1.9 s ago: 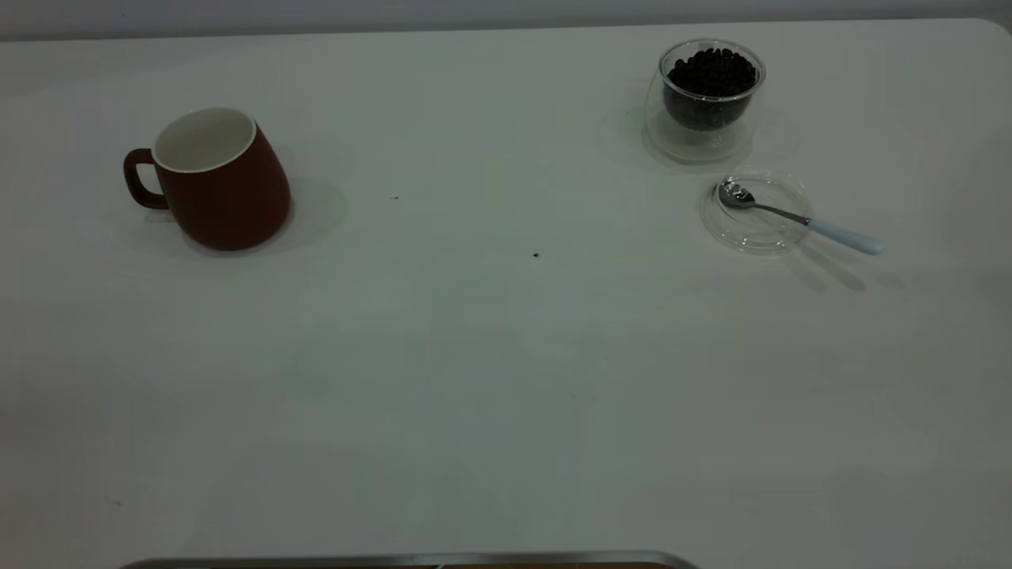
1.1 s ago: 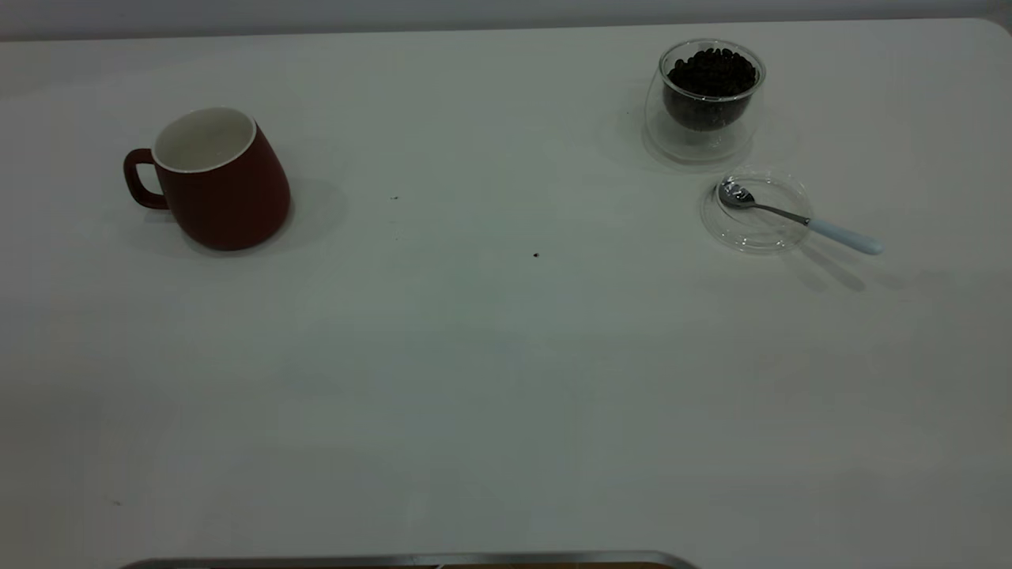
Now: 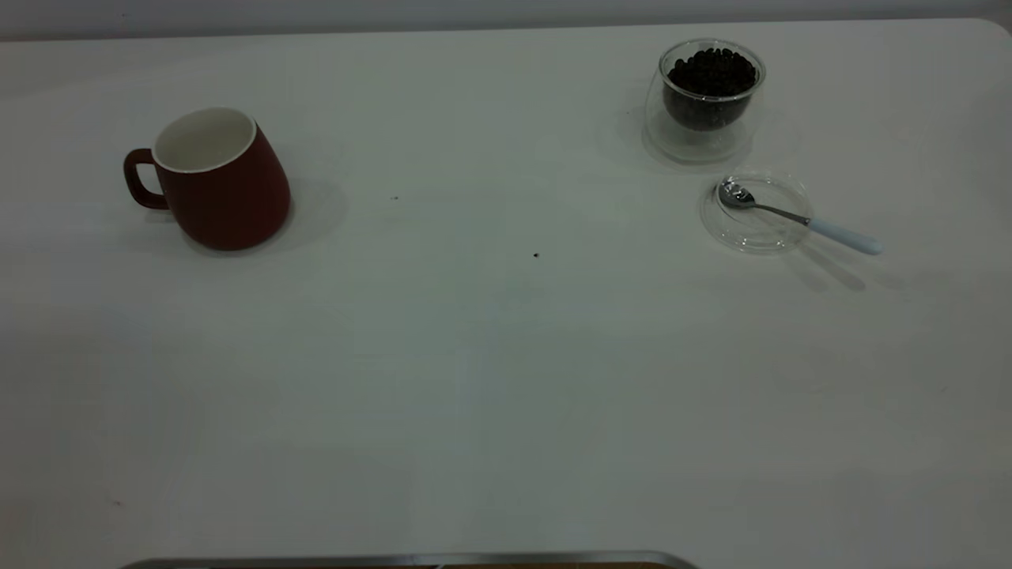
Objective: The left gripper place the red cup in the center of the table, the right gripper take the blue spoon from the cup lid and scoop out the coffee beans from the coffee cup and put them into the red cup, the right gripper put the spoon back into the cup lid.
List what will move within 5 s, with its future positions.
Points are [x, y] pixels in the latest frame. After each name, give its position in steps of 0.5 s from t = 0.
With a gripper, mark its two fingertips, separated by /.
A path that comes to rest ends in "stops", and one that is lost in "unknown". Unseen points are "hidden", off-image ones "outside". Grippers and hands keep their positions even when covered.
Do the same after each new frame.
red cup: [215, 179] [215, 179] [215, 179] [215, 179] [215, 179] [217, 178] [221, 176] [250, 168] [286, 163] [330, 166] [381, 169]
robot's left gripper: outside outside outside outside/[2, 92] [49, 88]/[77, 135] [132, 142]/[145, 184] [145, 164]/[156, 203] [183, 156]/[191, 198] [225, 154]/[231, 197] [268, 169]/[273, 212] [322, 184]/[327, 228]

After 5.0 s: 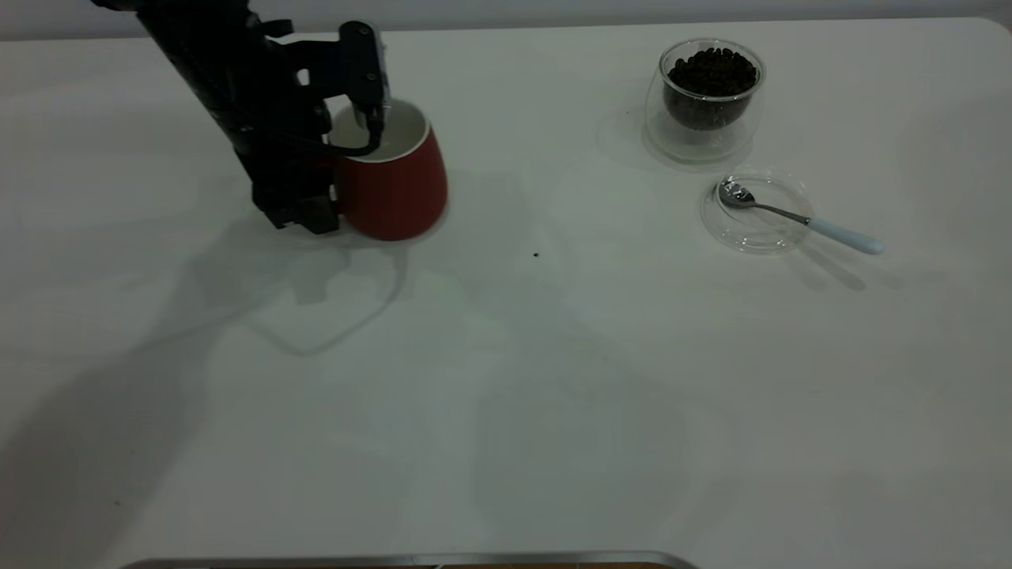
red cup: [381, 169] [408, 169] [430, 169] stops
robot's left gripper: [322, 184]/[327, 228] [354, 186]/[360, 231] [371, 184]/[377, 229] [368, 177]/[373, 222] [359, 119]/[364, 166] outside outside outside outside outside outside

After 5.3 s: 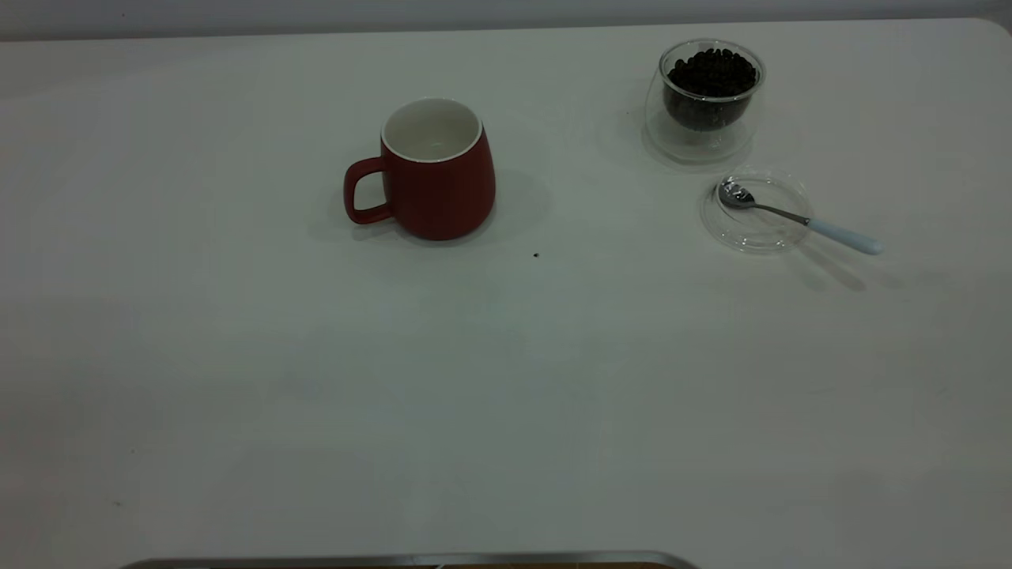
robot's right gripper: outside outside outside [1008, 92]/outside [898, 128]/[957, 152] [873, 189]/[916, 225] [860, 215]/[896, 253] [836, 212]/[865, 252] [827, 216]/[853, 255] [810, 222]/[833, 261] [813, 236]/[827, 258]

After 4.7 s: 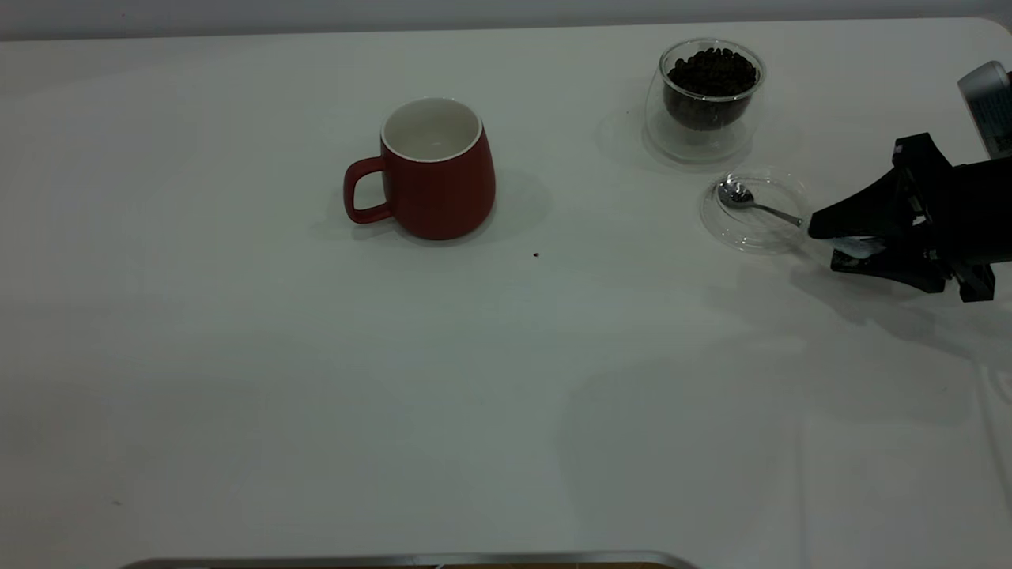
blue-handled spoon: [792, 220] [788, 221] [785, 221] [783, 221] [781, 213] [781, 162] [781, 111] [785, 80] [791, 64] [791, 60] [797, 68]
clear cup lid: [757, 212] [757, 212] [753, 209] [745, 204] [738, 199] stops
robot's right gripper: [811, 224]/[832, 259] [814, 239]/[825, 256] [815, 249]/[820, 258] [810, 246]/[815, 254] [822, 250]/[828, 258] [860, 99]/[867, 106] [822, 94]/[832, 96] [812, 115]/[822, 117] [819, 87]/[830, 88] [828, 88]/[839, 87] [833, 92]/[843, 90]

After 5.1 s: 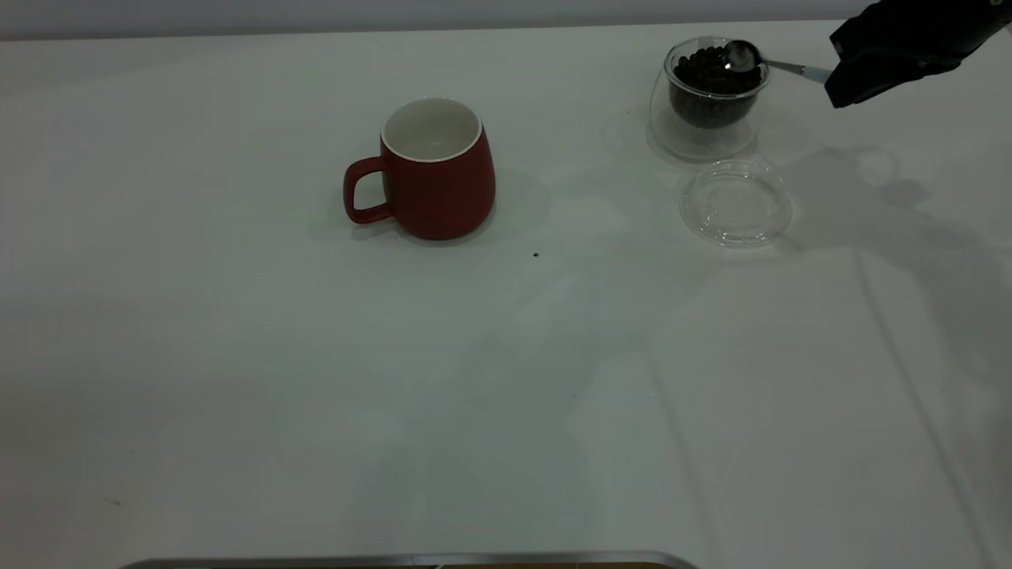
blue-handled spoon: [799, 70] [793, 84] [785, 90] [770, 88] [768, 88] [767, 87] [790, 70] [818, 49] [815, 30] [808, 37] [802, 66]
robot's right gripper: [833, 95]/[843, 93] [833, 109]/[844, 106] [826, 119]/[836, 116] [807, 121]/[817, 120] [791, 135]/[801, 136] [791, 116]/[801, 118] [816, 109]/[827, 112] [867, 44]/[879, 47] [841, 27]/[853, 29] [841, 41]/[854, 41] [842, 66]/[854, 64]

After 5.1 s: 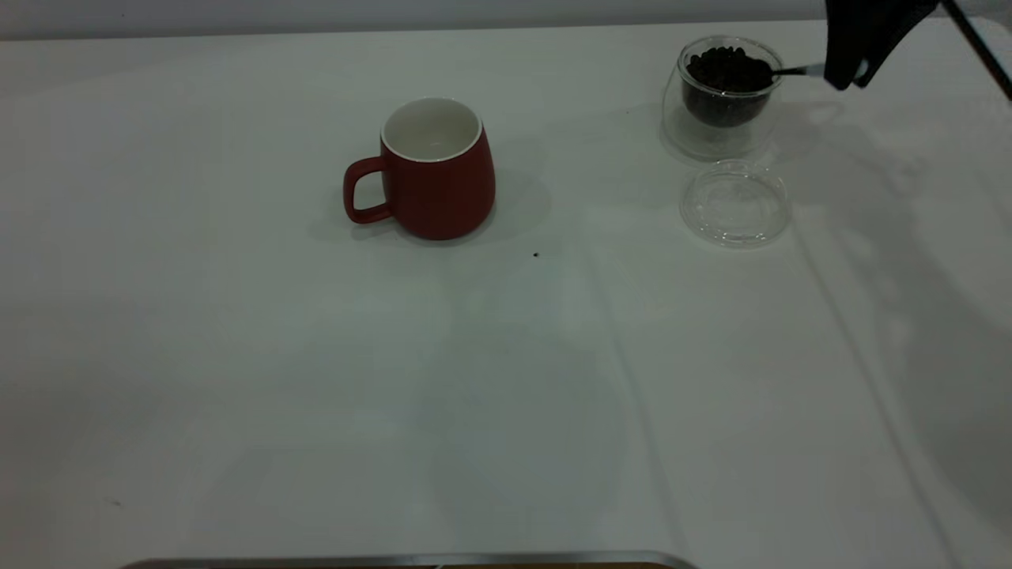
blue-handled spoon: [802, 71] [779, 73] [770, 72] [780, 66] [808, 32] hidden hidden hidden hidden [784, 86] [780, 98]
robot's right gripper: [838, 75]/[849, 74] [804, 87]/[815, 86] [800, 77]/[811, 79] [811, 68]/[822, 71] [841, 46]/[852, 48] outside outside [854, 40]/[865, 40] [814, 93]/[825, 92] [825, 117]/[836, 116] [810, 128]/[822, 129]

